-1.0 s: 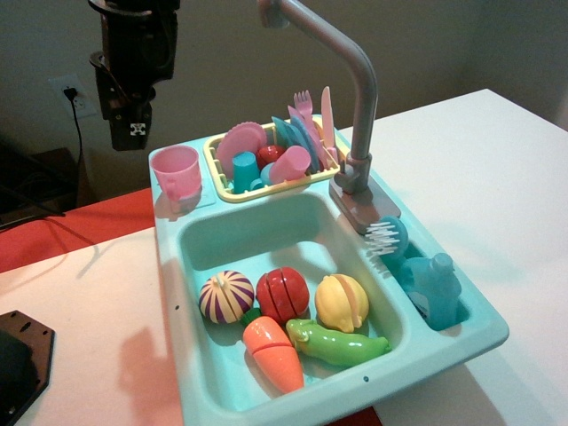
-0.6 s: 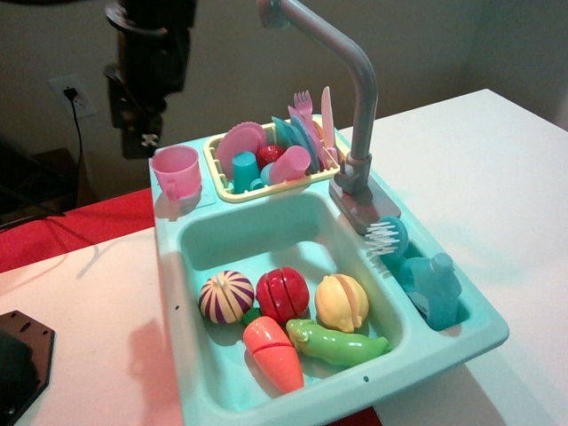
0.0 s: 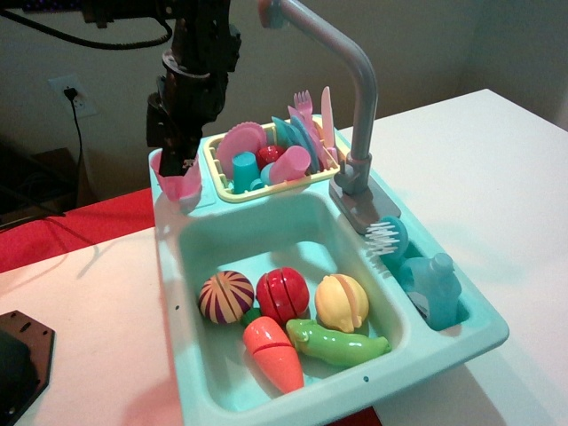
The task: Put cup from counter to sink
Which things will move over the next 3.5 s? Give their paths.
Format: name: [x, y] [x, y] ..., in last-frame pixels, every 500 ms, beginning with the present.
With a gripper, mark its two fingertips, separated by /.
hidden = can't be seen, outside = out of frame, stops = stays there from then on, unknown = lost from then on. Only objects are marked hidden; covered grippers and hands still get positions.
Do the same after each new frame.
pink cup with handle: [177, 173] [176, 173] [176, 173] [188, 175] [239, 210] [245, 248] [236, 256] [232, 256]
orange toy carrot: [272, 351] [272, 351] [272, 351] [272, 351] [272, 351] [275, 353] [285, 351] [285, 351]
black robot gripper: [170, 176]/[160, 149] [182, 187]/[171, 162] [185, 198]/[177, 176] [193, 196]/[189, 185] [240, 233]/[239, 225] [246, 271]/[243, 261] [235, 273]/[229, 258] [222, 266]/[215, 248]

